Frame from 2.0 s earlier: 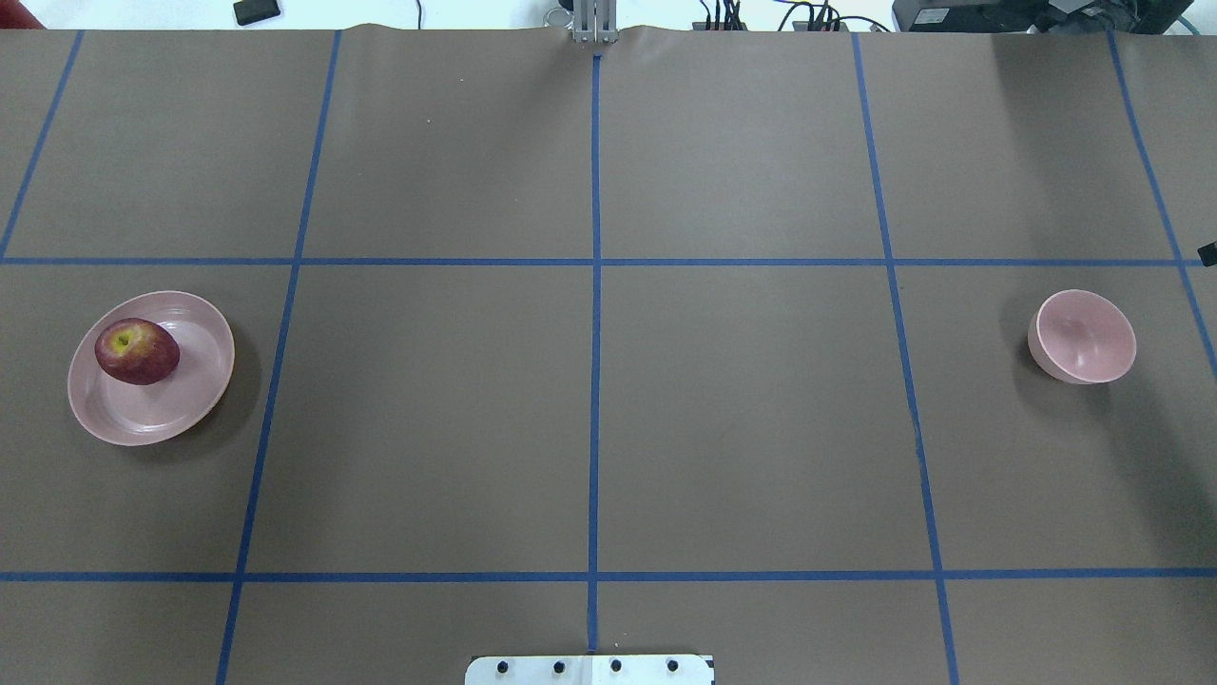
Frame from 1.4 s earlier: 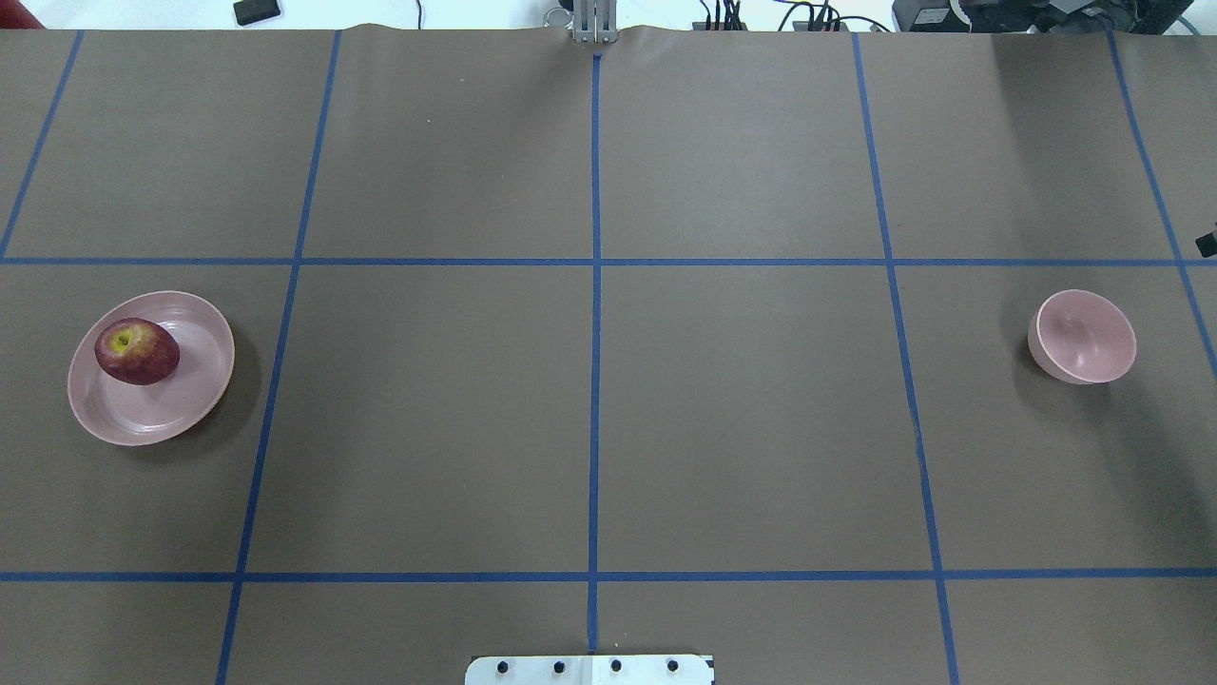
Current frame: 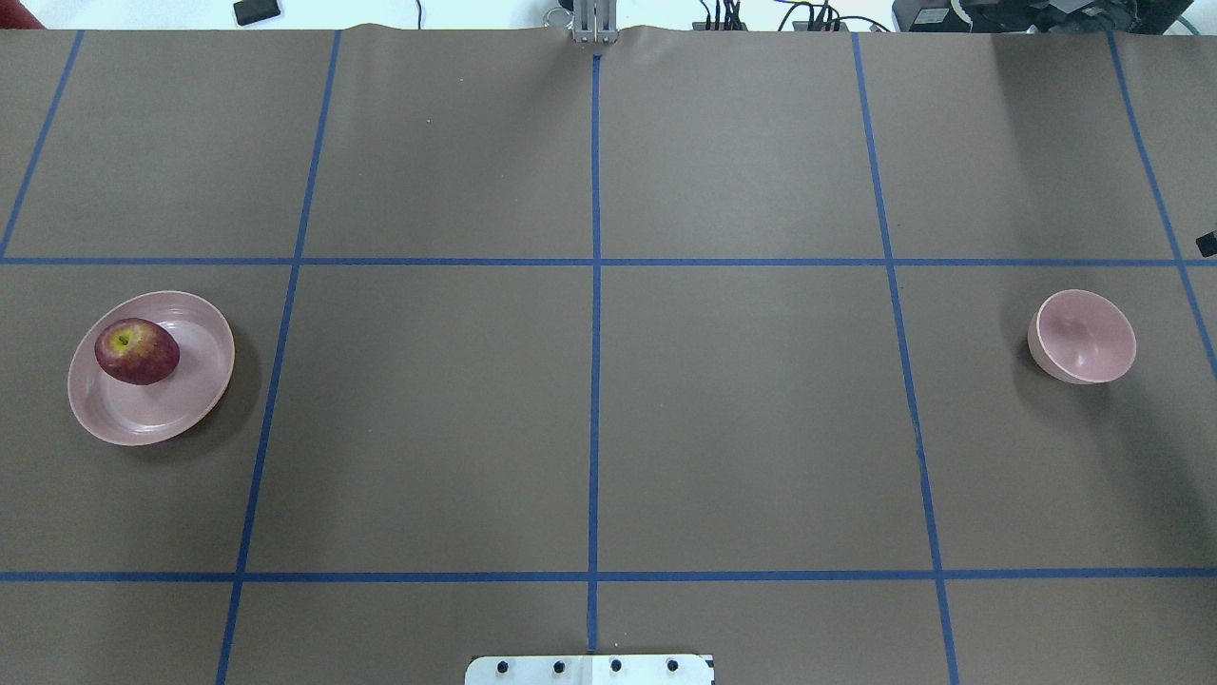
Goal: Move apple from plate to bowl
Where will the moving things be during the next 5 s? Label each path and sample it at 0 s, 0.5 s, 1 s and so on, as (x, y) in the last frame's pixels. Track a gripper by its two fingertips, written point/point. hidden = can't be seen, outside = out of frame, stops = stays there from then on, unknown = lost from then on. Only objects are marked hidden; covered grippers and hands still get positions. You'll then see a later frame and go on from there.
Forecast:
pink bowl: (1082, 337) (1082, 337) (1082, 337) (1082, 337) (1082, 337) (1082, 337) (1081, 337) (1078, 336) (1071, 329) (942, 283) (769, 275)
robot's left gripper: outside outside outside outside outside outside outside outside outside outside outside/(61, 324)
robot's right gripper: (1203, 247)/outside (1204, 248)/outside (1204, 249)/outside (1208, 258)/outside (1179, 265)/outside (1104, 325)/(1165, 310) (1087, 330)/(1147, 318) (1091, 333)/(1120, 327) (1100, 323)/(1102, 323) (995, 282)/(997, 283) (794, 285)/(796, 286)

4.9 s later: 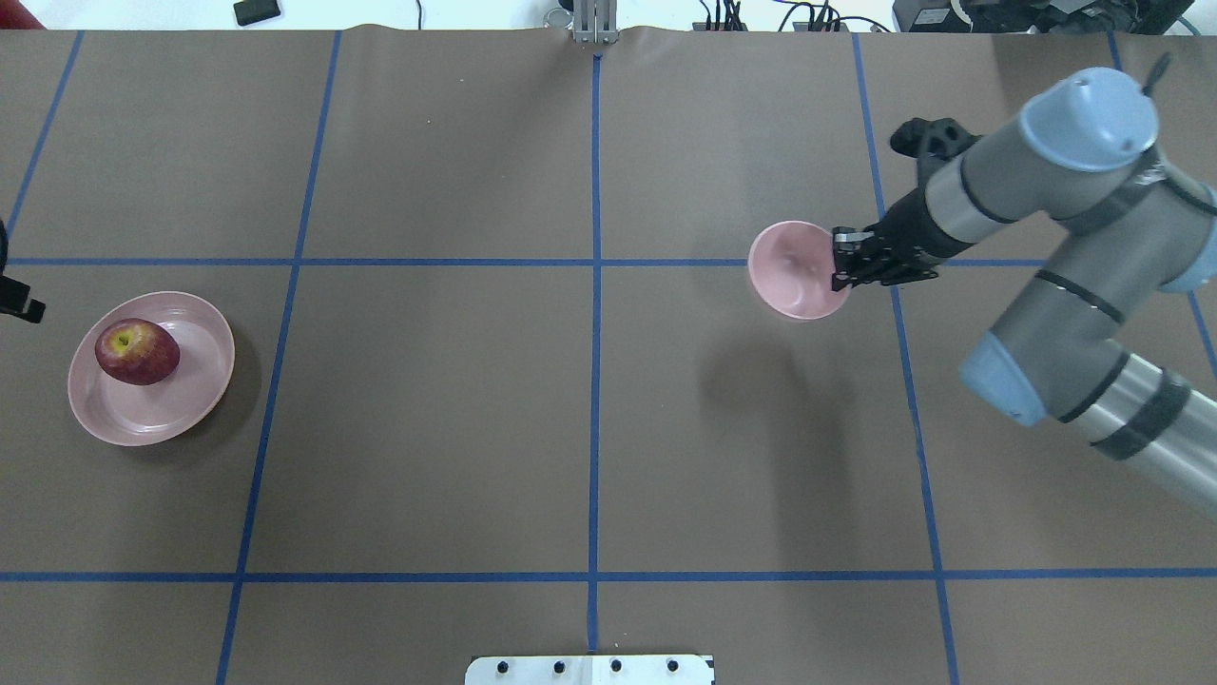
pink bowl: (799, 270) (695, 288) (615, 304) (595, 312) stops
red apple: (137, 350) (137, 350) (137, 350) (137, 350) (137, 350) (137, 350) (138, 351) (144, 355) (167, 362) (297, 327) (441, 305)
robot's left gripper: outside/(26, 311) (18, 327)/(94, 338) (23, 329)/(98, 339) (28, 331)/(103, 342) (68, 325)/(142, 337) (89, 325)/(161, 336) (102, 342)/(173, 350) (112, 350)/(176, 357) (140, 356)/(199, 359) (262, 321)/(323, 314) (451, 313)/(514, 302)
robot's right gripper: (847, 283)/(850, 284) (710, 301)/(713, 302) (655, 316)/(658, 317) (634, 323)/(639, 324) (609, 313)/(668, 329) (611, 312)/(676, 330) (612, 312)/(677, 330) (614, 312)/(680, 331) (627, 288)/(693, 310) (757, 231)/(825, 257) (931, 235)/(995, 249)

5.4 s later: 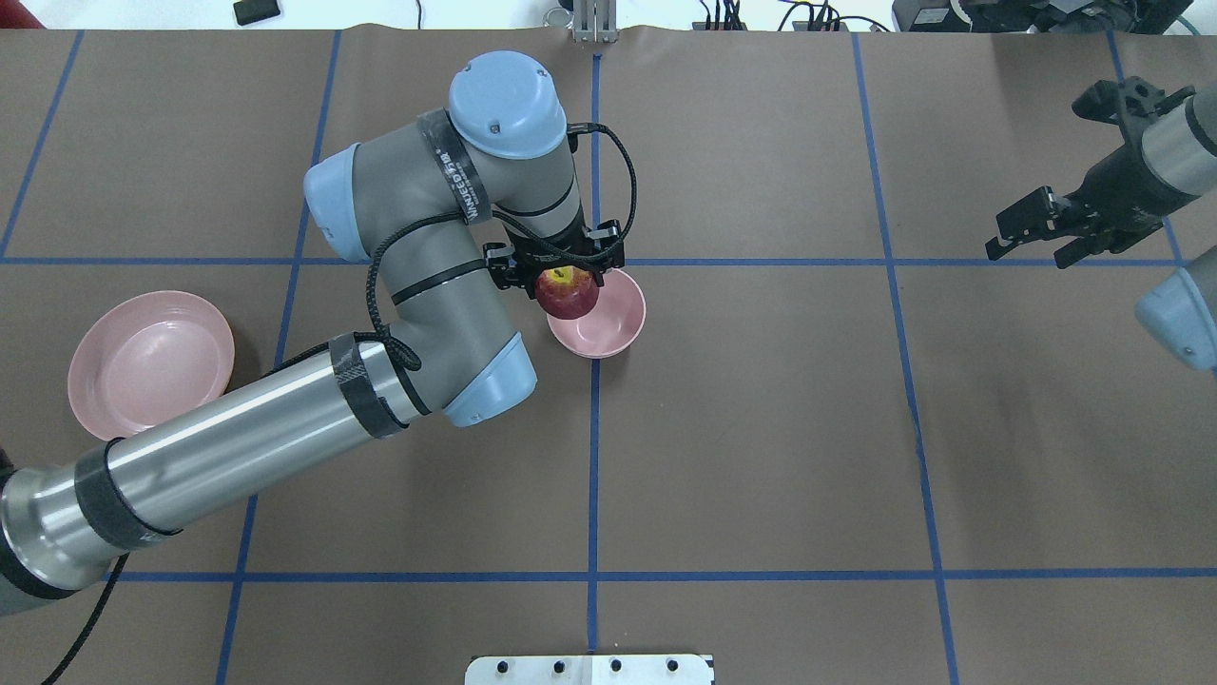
red apple: (567, 289) (589, 303) (600, 311) stops
robot's left gripper: (533, 289)/(594, 279) (562, 297)/(621, 288) (569, 309)/(627, 302) (564, 308)/(632, 300) (527, 295)/(599, 285) (269, 283)/(348, 290) outside/(57, 269) outside outside outside outside
robot's right gripper: (989, 253)/(1053, 260) (998, 257)/(1061, 263) (997, 256)/(1061, 262) (997, 256)/(1061, 262) (1005, 251)/(1069, 256) (1092, 224)/(1156, 223) (1138, 216)/(1204, 212) (1155, 212)/outside (1162, 223)/outside (1194, 233)/outside (1198, 225)/outside

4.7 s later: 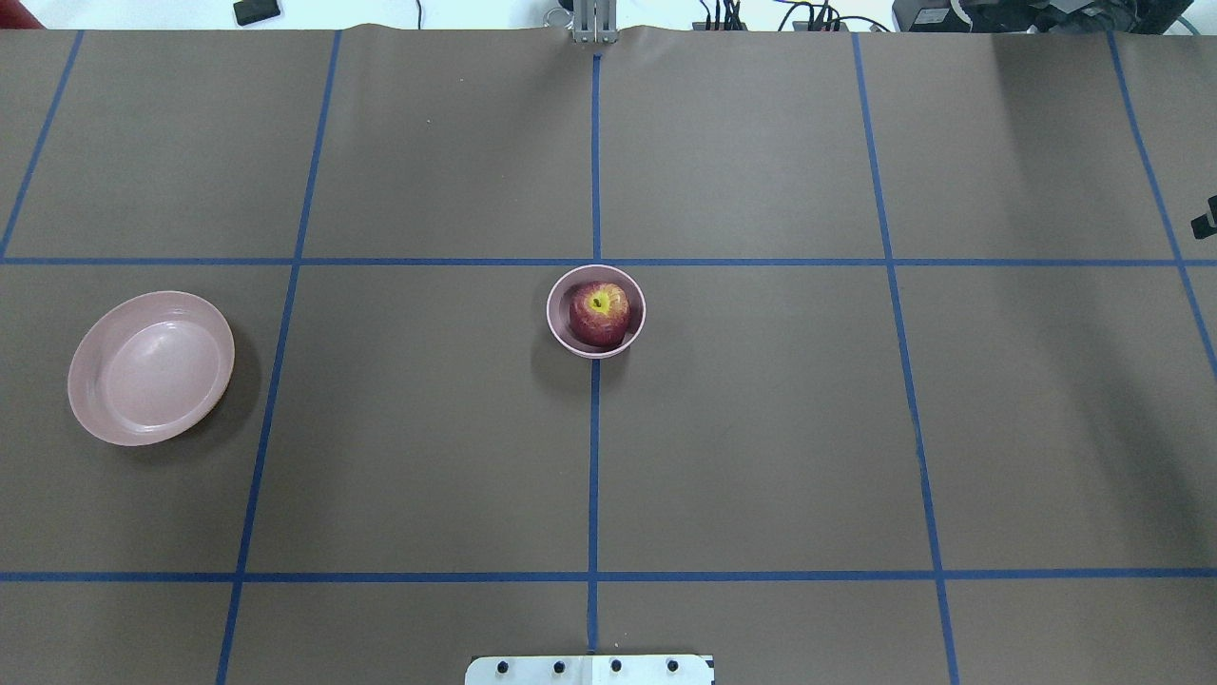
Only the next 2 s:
robot's right gripper: (1198, 231)/outside (1195, 218)/outside (1170, 198)/outside (1132, 185)/(1204, 177) (1104, 200)/(1172, 192)

